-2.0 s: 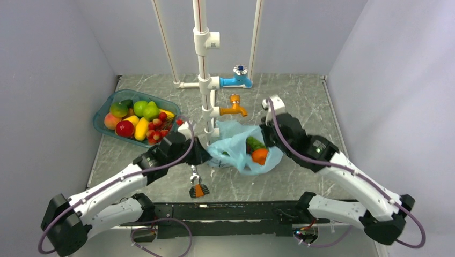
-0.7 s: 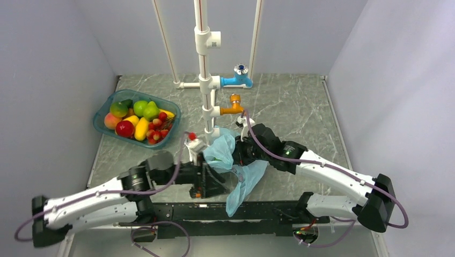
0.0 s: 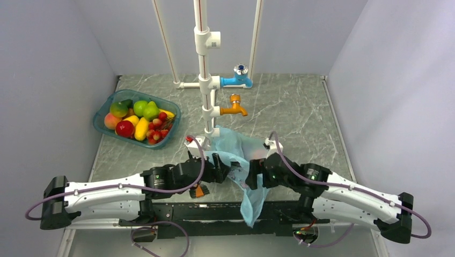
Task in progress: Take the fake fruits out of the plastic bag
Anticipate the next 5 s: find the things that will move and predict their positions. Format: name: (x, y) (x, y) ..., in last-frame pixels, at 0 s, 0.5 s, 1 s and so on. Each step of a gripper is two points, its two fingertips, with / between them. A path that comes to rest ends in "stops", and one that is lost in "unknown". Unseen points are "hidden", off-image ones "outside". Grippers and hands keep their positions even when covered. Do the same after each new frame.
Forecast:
small striped watermelon: hidden hidden hidden (230, 159) hidden (227, 162) hidden (225, 163) hidden (218, 165) (218, 165)
robot's left gripper: (214, 165)/(230, 168) (213, 167)/(232, 169) (209, 166)/(227, 173) (214, 149)/(232, 163) (219, 155)/(223, 157) (229, 160)/(229, 160) (232, 161)/(232, 161) (219, 158)/(219, 158) (200, 155)/(200, 155) (198, 147)/(198, 147) (201, 147)/(201, 147)
robot's right gripper: (246, 180)/(266, 177) (255, 192)/(260, 192) (263, 181)/(263, 181) (259, 176)/(259, 176) (257, 184)/(272, 180) (247, 199)/(264, 203) (237, 190)/(251, 200) (251, 200)/(251, 200) (250, 204)/(250, 204) (248, 195)/(267, 186) (220, 187)/(222, 184)

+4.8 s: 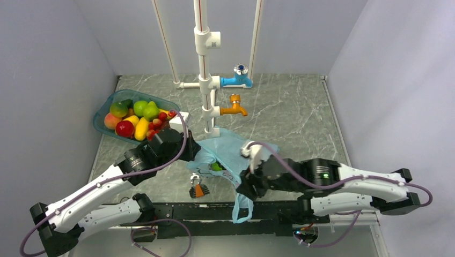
robot's left gripper: (200, 147)/(200, 147) (203, 146)/(203, 146) (203, 145)/(203, 145) (199, 147)/(199, 147) (195, 150)/(195, 150) (195, 149)/(195, 149) (195, 149)/(195, 149) (193, 152)/(193, 152) (190, 155)/(190, 155) (177, 153)/(195, 157) (194, 167)/(201, 172)
robot's right gripper: (236, 190)/(242, 181) (218, 172)/(219, 172) (233, 162)/(233, 162) (232, 191)/(233, 190) (223, 208)/(232, 201) (218, 200)/(233, 181) (230, 185)/(249, 170) (240, 169)/(245, 166) (240, 169)/(241, 169) (235, 174)/(235, 173) (234, 173)/(234, 173)

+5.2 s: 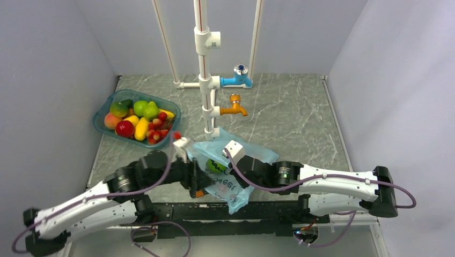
small striped watermelon: (218, 165) (218, 165) hidden hidden hidden hidden (223, 163) (221, 170) (206, 167) (183, 150) (162, 130)
robot's left gripper: (207, 175)/(216, 181) (218, 169)/(226, 172) (209, 163)/(227, 164) (208, 162)/(228, 161) (207, 162)/(227, 160) (208, 159)/(224, 157) (208, 164)/(224, 164) (213, 174)/(227, 178) (202, 172)/(212, 178) (171, 145)/(184, 151) (150, 144)/(168, 145)
robot's right gripper: (234, 173)/(234, 173) (235, 172)/(235, 172) (237, 172)/(237, 172) (239, 173)/(239, 173) (243, 174)/(243, 174) (241, 175)/(241, 175) (242, 174)/(242, 174) (243, 169)/(244, 169) stops

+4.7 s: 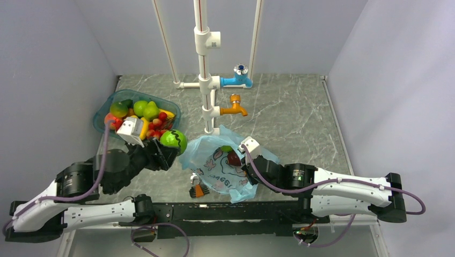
light blue plastic bag: (227, 164) (227, 165) (227, 165) (226, 165) (226, 165) (226, 166) (226, 166) (226, 166) (225, 165) (215, 168) (219, 169)
small striped watermelon: (173, 142) (154, 121) (143, 116) (136, 114) (132, 112) stops
dark red apple: (234, 158) (234, 158) (234, 158) (234, 158) (234, 158) (234, 158) (234, 158) (233, 159) (231, 161) hidden (230, 172)
orange fruit: (248, 171) hidden hidden hidden hidden hidden hidden hidden hidden hidden (242, 180)
robot's left gripper: (164, 145)/(180, 148) (146, 140)/(165, 138) (136, 130)/(153, 124) (125, 115)/(142, 106) (127, 127)/(146, 116) (159, 164)/(174, 158) (163, 166)/(177, 162) (192, 150)/(203, 158) (220, 169)/(230, 179) (208, 176)/(218, 181) (217, 172)/(229, 175)
robot's right gripper: (244, 168)/(244, 167) (243, 169)/(243, 168) (242, 169)/(242, 168) (241, 170)/(241, 170) (241, 170)/(241, 170) (243, 172)/(243, 172) (240, 171)/(240, 171) (239, 169)/(239, 168) (240, 176)/(240, 176) (227, 185)/(227, 185) (253, 183)/(253, 183)

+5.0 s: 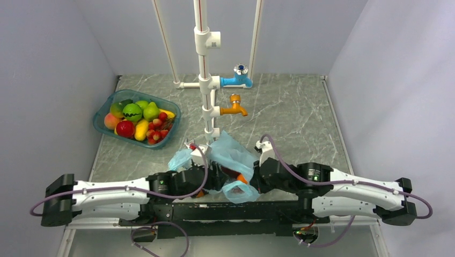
light blue plastic bag: (219, 168) (229, 174) (236, 179) (236, 179) (235, 179) (236, 178) (236, 175) (236, 174) (235, 174) stops
dark red apple: (230, 172) hidden hidden hidden hidden hidden hidden hidden hidden hidden (209, 165)
orange fruit: (242, 180) (247, 177) (251, 175) (249, 179) stops
robot's left gripper: (216, 172)/(228, 176) (222, 171)/(235, 175) (223, 175)/(235, 179) (236, 174)/(245, 179) (234, 178)/(243, 183) (228, 166)/(245, 171) (229, 162)/(249, 168) (229, 163)/(243, 167) (232, 168)/(247, 173) (226, 175)/(240, 181) (203, 168)/(216, 173)
robot's right gripper: (251, 182)/(251, 182) (262, 200)/(272, 197) (249, 209)/(265, 200) (253, 188)/(253, 188) (252, 181)/(252, 181) stops

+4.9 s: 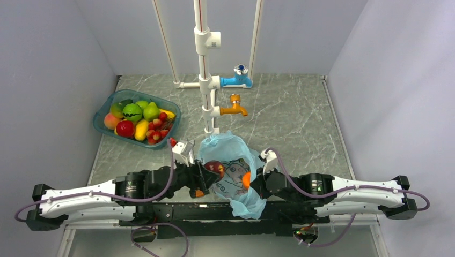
dark red apple: (214, 170) (186, 141) (158, 111) (146, 123) (143, 126) stops
robot's left gripper: (206, 169)/(219, 174) (178, 128)/(194, 130) (147, 117)/(165, 112) (142, 123)/(158, 118) (138, 119)/(155, 116) (134, 123)/(154, 120) (129, 123)/(150, 117) (154, 141)/(170, 136) (194, 174)/(206, 177) (228, 170)/(243, 179) (229, 173)/(242, 178)

